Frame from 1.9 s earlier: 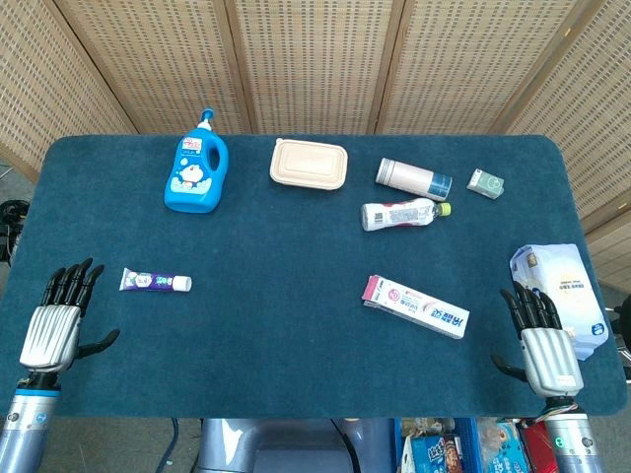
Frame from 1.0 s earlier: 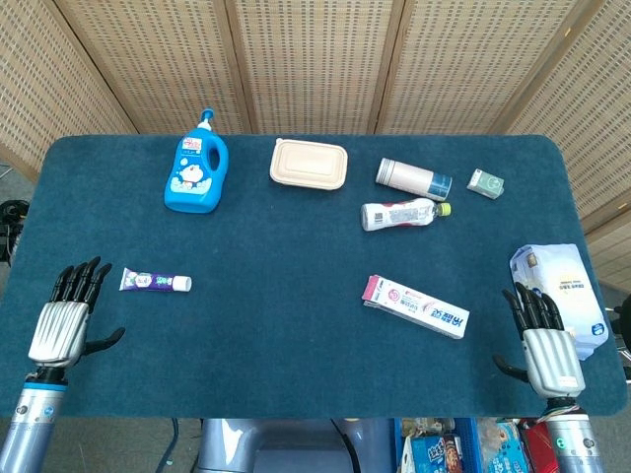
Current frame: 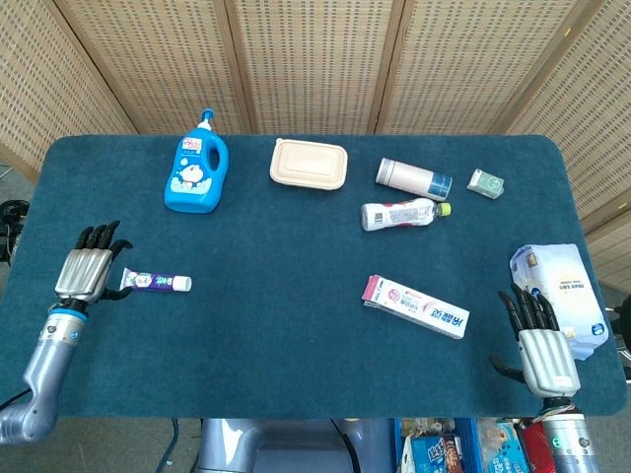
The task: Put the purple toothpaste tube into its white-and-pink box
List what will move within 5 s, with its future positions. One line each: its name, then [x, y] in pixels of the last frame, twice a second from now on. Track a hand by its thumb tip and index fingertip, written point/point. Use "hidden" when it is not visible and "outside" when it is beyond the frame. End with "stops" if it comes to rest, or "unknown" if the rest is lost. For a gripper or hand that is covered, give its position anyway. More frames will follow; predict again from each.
purple toothpaste tube: [156, 281] [156, 281] [156, 281] [156, 281] [156, 281] [156, 283] [157, 276] [161, 266] [163, 267] [175, 270] [180, 279]
left robot hand: [131, 288]/[132, 246] [136, 291]/[137, 256] [140, 296]/[141, 263] [144, 297]/[146, 265] [147, 294]/[148, 268] [146, 293]/[144, 273] [147, 286]/[141, 271] [152, 279]/[144, 265] [155, 279]/[146, 266] [170, 281]/[159, 269] [174, 289]/[163, 276]

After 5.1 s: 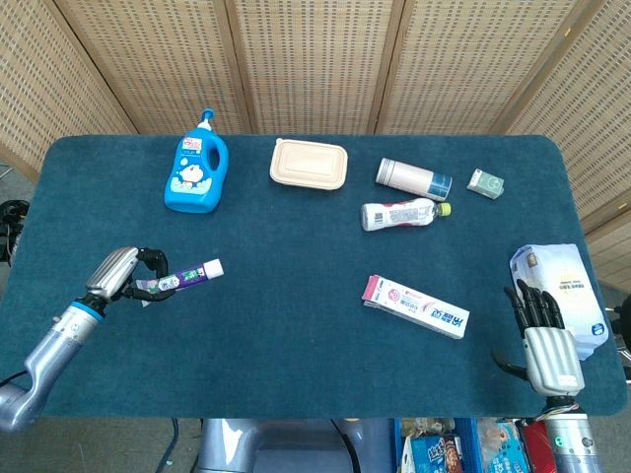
purple toothpaste tube: [180, 281] [177, 294] [176, 296] [174, 288] [175, 285] [173, 284] [171, 283] [170, 282] [169, 281] [169, 281] [176, 283]
white-and-pink toothpaste box: [416, 306] [416, 306] [416, 306] [416, 306] [416, 306] [416, 306] [416, 306] [416, 306] [415, 309] [412, 307] [392, 304]
left robot hand: [175, 291]/[164, 277] [170, 303]/[161, 287] [170, 305]/[161, 288] [167, 296]/[158, 280] [168, 294]/[159, 278] [166, 293]/[157, 277] [164, 293]/[155, 277] [164, 292]/[155, 276] [163, 291]/[154, 275] [163, 291]/[154, 275] [169, 292]/[159, 276]
right robot hand: [493, 351]/[504, 288] [490, 352]/[501, 289] [491, 351]/[502, 288] [478, 337]/[483, 266] [446, 339]/[449, 267] [412, 344]/[412, 277] [401, 340]/[403, 276] [407, 334]/[411, 274] [411, 330]/[415, 284] [406, 322]/[413, 285] [386, 320]/[395, 283]

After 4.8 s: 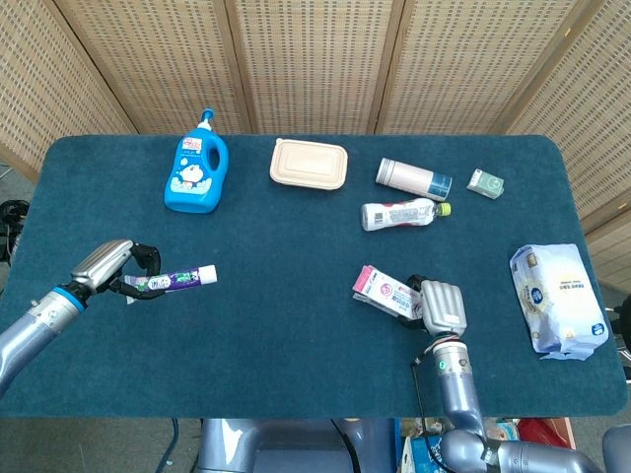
purple toothpaste tube: [172, 282] [181, 285] [196, 289] [218, 289] [223, 291] [232, 295] [242, 292] [252, 295] [250, 301] [256, 303] [262, 305]
white-and-pink toothpaste box: [406, 303] [371, 306] [363, 308] [361, 308] [360, 308] [360, 307] [356, 310] [348, 315] [346, 314] [343, 317] [340, 319]
left robot hand: [166, 291]/[156, 275] [174, 295]/[165, 278] [188, 299]/[180, 280] [209, 298]/[201, 279] [215, 299]/[208, 281] [224, 303]/[217, 283] [235, 299]/[228, 281] [246, 303]/[239, 284] [244, 308]/[237, 290] [249, 310]/[242, 291] [254, 311]/[247, 293]
right robot hand: [398, 317]/[408, 281] [369, 323]/[376, 286] [360, 327]/[366, 288] [358, 326]/[364, 288] [357, 325]/[364, 287] [356, 324]/[364, 286] [353, 328]/[361, 288] [346, 333]/[352, 293] [344, 333]/[351, 293] [341, 336]/[348, 295] [337, 339]/[343, 298]

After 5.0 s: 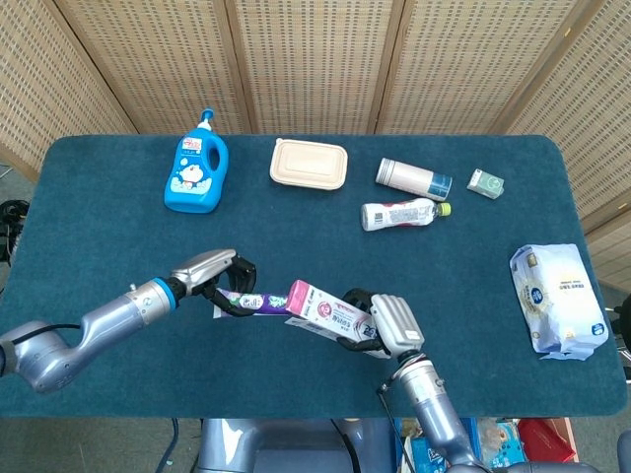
purple toothpaste tube: [262, 305] [270, 305] [273, 304] [275, 299] [284, 291] [297, 282] hidden hidden hidden hidden hidden
white-and-pink toothpaste box: [340, 319] [332, 321] [328, 320] [327, 319] [329, 317] [335, 309] [357, 289] [390, 287] [405, 305] [400, 323] [397, 327]
left robot hand: [254, 311]/[247, 293] [264, 311]/[258, 293] [266, 310]/[260, 291] [269, 304]/[266, 286] [272, 288]/[285, 267] [272, 275]/[295, 248] [258, 259]/[280, 227] [234, 254]/[255, 222] [213, 263]/[232, 231] [185, 275]/[201, 245] [163, 282]/[175, 238]
right robot hand: [337, 339]/[343, 298] [329, 342]/[334, 300] [325, 341]/[331, 298] [324, 341]/[330, 298] [325, 338]/[332, 295] [331, 330]/[340, 288] [350, 308]/[367, 270] [384, 305]/[399, 268] [401, 324]/[409, 287] [403, 342]/[405, 296] [410, 349]/[412, 286]

